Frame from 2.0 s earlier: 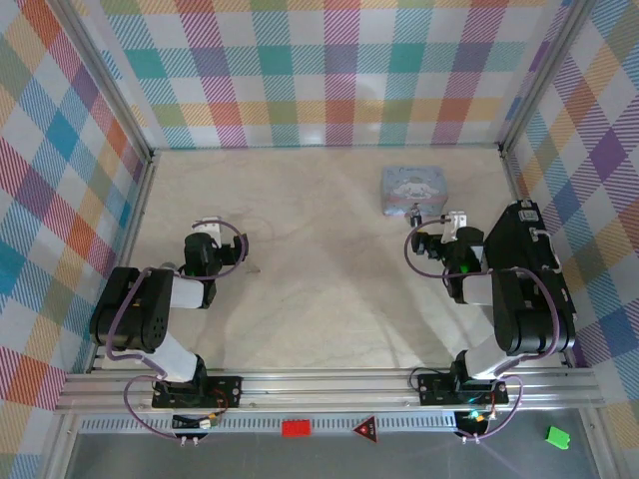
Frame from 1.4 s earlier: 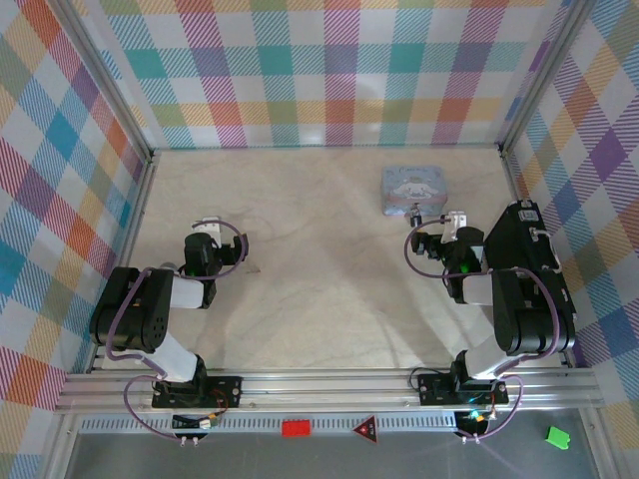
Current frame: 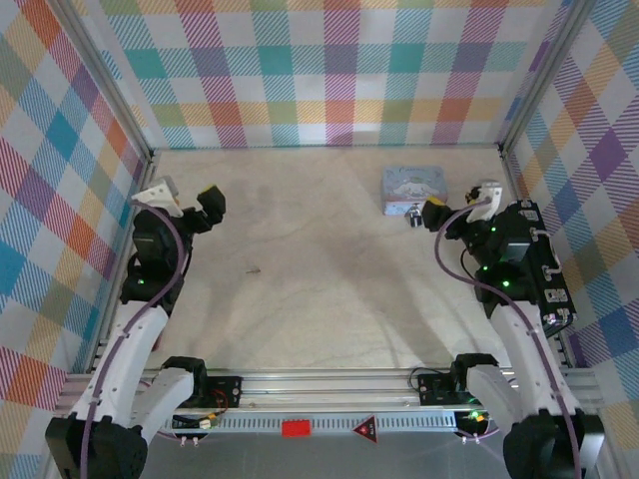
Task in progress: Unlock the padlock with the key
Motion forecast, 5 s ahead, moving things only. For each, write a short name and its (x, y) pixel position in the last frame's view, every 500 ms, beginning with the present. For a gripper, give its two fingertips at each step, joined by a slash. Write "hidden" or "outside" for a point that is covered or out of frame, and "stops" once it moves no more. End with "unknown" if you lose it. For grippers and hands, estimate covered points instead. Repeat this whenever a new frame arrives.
robot's left gripper: (179, 200)/(213, 188) (193, 241)/(224, 223) (183, 250)/(215, 231) (149, 264)/(183, 241) (149, 267)/(183, 244) (148, 267)/(183, 244) (147, 267)/(182, 244) (159, 265)/(193, 243) (215, 262)/(237, 244) (265, 265)/(282, 253) (273, 260)/(283, 253)
robot's right gripper: (431, 198)/(466, 195) (424, 212)/(451, 224) (325, 242)/(357, 242) (270, 254)/(294, 251) (251, 261)/(263, 259) (250, 268)/(259, 265) (255, 270)/(257, 269) (261, 272)/(261, 272) (284, 263)/(284, 263) stops

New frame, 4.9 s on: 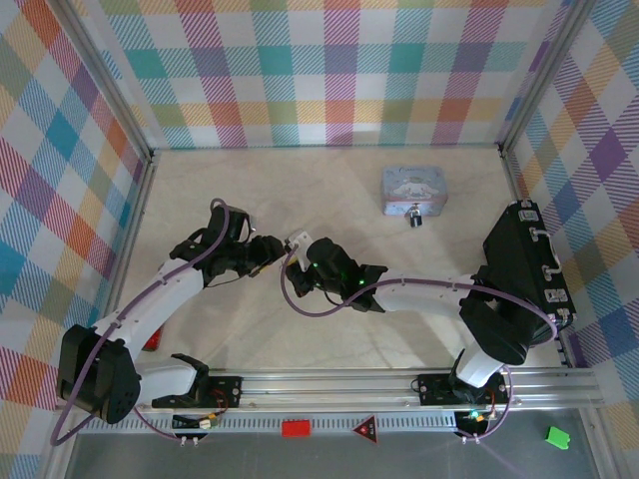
small metal key: hidden hidden hidden (280, 259) (285, 251) (308, 246) (326, 242) (329, 242) stops
robot's left gripper: (272, 261)/(283, 253) (275, 261)/(282, 256) (279, 263)/(283, 260) (279, 263)/(279, 263) (281, 245)/(281, 245) (306, 237)/(306, 237) (325, 235)/(325, 235) (328, 236)/(328, 237) stops
robot's right gripper: (286, 265)/(286, 265) (287, 268)/(287, 268) (285, 266)/(285, 266) (287, 265)/(287, 265) (309, 259)/(321, 259) (330, 249)/(339, 252) (332, 245)/(335, 246) stops

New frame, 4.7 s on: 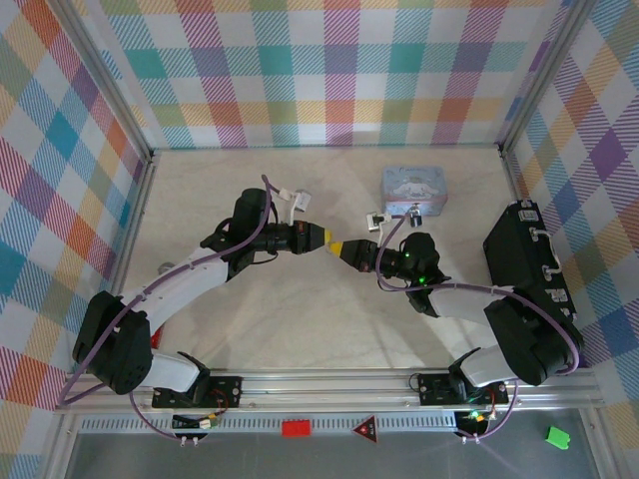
small metal key: (332, 244) (332, 242) (332, 241) (332, 241) (347, 237) (391, 226) (419, 244) (423, 259) (422, 261) (415, 259) (413, 259)
small black padlock: (415, 218) (415, 218) (415, 218) (415, 218) (415, 218) (415, 218) (415, 218) (415, 218) (411, 220) (391, 226) hidden
light blue tin box: (414, 191) (414, 191) (414, 191) (414, 191) (414, 191) (414, 191) (414, 191) (414, 191) (410, 194) (394, 199) (390, 201)
robot's left gripper: (331, 236)/(332, 236) (332, 236)/(332, 236) (331, 234)/(331, 234) (332, 231)/(332, 231) (328, 231)/(333, 231) (309, 212)/(330, 206) (361, 210)/(385, 205) (382, 195)/(406, 189) (372, 199)/(394, 194) (341, 207)/(364, 201) (363, 228)/(388, 226)
robot's right gripper: (332, 246)/(332, 246) (335, 238)/(336, 239) (333, 239)/(334, 239) (332, 240)/(333, 241) (335, 240)/(335, 240) (398, 233)/(398, 233) (432, 252)/(432, 252) (428, 266)/(428, 266) (426, 267)/(426, 267) (418, 264)/(418, 264) (417, 264)/(417, 264)

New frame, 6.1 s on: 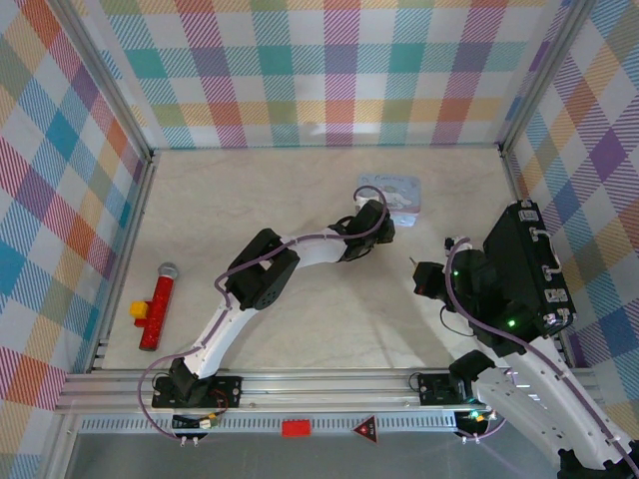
small metal key: (413, 261) (400, 266) (379, 268) (367, 269) (364, 274) (360, 284) (356, 293) (353, 296) (348, 298) (343, 291) (340, 283)
light blue tin box: (388, 201) (359, 212) (314, 233) (306, 246) (318, 250) stops
robot's left gripper: (381, 227)/(388, 226) (351, 234)/(355, 233) (293, 256)/(296, 255) (293, 279)/(297, 279) (322, 284)/(328, 283) (319, 287)/(332, 284) (319, 282)/(331, 280) (321, 281)/(326, 280) (317, 282)/(322, 281) (306, 280)/(318, 278) (305, 278)/(318, 276)
robot's right gripper: (417, 268)/(417, 268) (405, 270)/(405, 270) (381, 271)/(381, 271) (370, 274)/(370, 274) (367, 276)/(367, 276) (368, 285)/(368, 285) (359, 296)/(359, 296) (357, 301)/(357, 301) (351, 301)/(351, 301) (348, 295)/(348, 295) (345, 281)/(345, 281)

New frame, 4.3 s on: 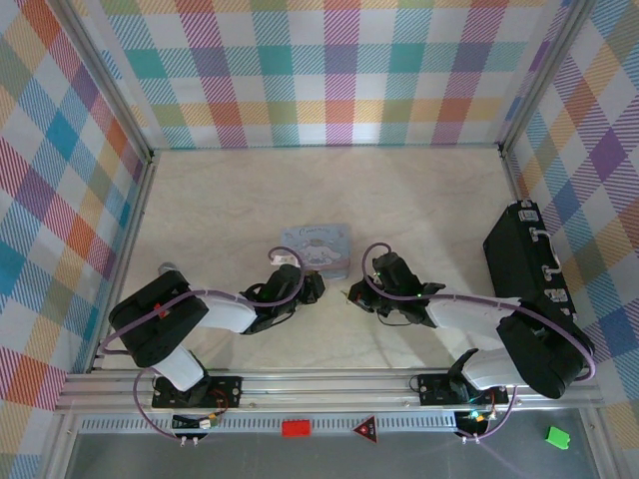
small metal key: (345, 293) (340, 287) (340, 275) (342, 273) (348, 267) (348, 269) (345, 269) (341, 263) (338, 260) stops
light blue tin box: (316, 252) (316, 250) (313, 247) (313, 247) (321, 240) (321, 234) (321, 228) (320, 226) (318, 223) stops
robot's left gripper: (310, 281)/(320, 279) (306, 279)/(319, 277) (306, 277)/(317, 275) (313, 275)/(318, 274) (327, 272)/(330, 271) (318, 256)/(321, 255) (323, 251)/(324, 249) (322, 248)/(324, 246) stops
robot's right gripper: (349, 297)/(349, 297) (345, 289)/(345, 289) (345, 275)/(345, 275) (347, 273)/(347, 273) (350, 265)/(350, 265) (354, 274)/(354, 274) (348, 267)/(348, 267) (344, 265)/(344, 265) (341, 259)/(341, 259) stops

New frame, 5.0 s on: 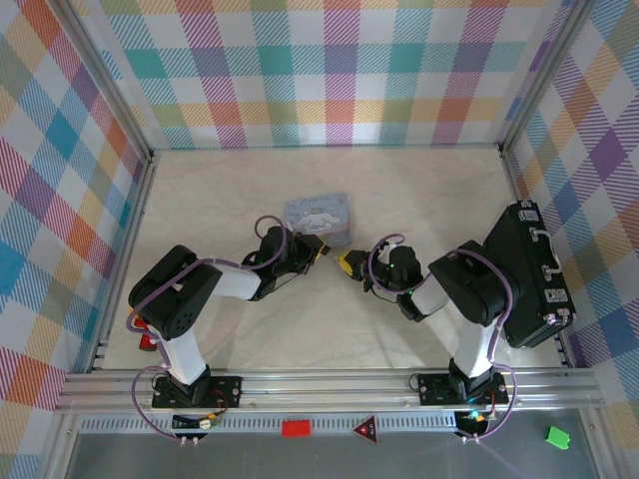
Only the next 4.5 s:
small metal key: (335, 256) (335, 256) (334, 255) (333, 253) (333, 252) (331, 250) (331, 250) (328, 253) (323, 258) (318, 262)
small black padlock: (323, 247) (323, 247) (322, 246) (322, 245) (322, 245) (322, 244) (323, 245) (320, 248) (314, 252) (309, 255)
light blue tin box: (318, 222) (317, 220) (316, 219) (316, 219) (315, 219) (315, 219) (315, 219) (312, 221) (309, 224) (306, 228)
robot's left gripper: (321, 244)/(323, 242) (322, 243)/(323, 241) (322, 242)/(323, 240) (321, 243)/(322, 241) (322, 242)/(322, 239) (323, 242)/(324, 240) (325, 242)/(325, 240) (322, 248)/(323, 245) (310, 250)/(311, 247) (308, 252)/(310, 250)
robot's right gripper: (340, 257)/(340, 257) (339, 257)/(339, 257) (339, 256)/(339, 256) (338, 254)/(338, 254) (337, 252)/(337, 252) (335, 250)/(335, 250) (334, 250)/(334, 250) (334, 253)/(334, 263) (338, 262)/(345, 267) (326, 281)/(338, 272)

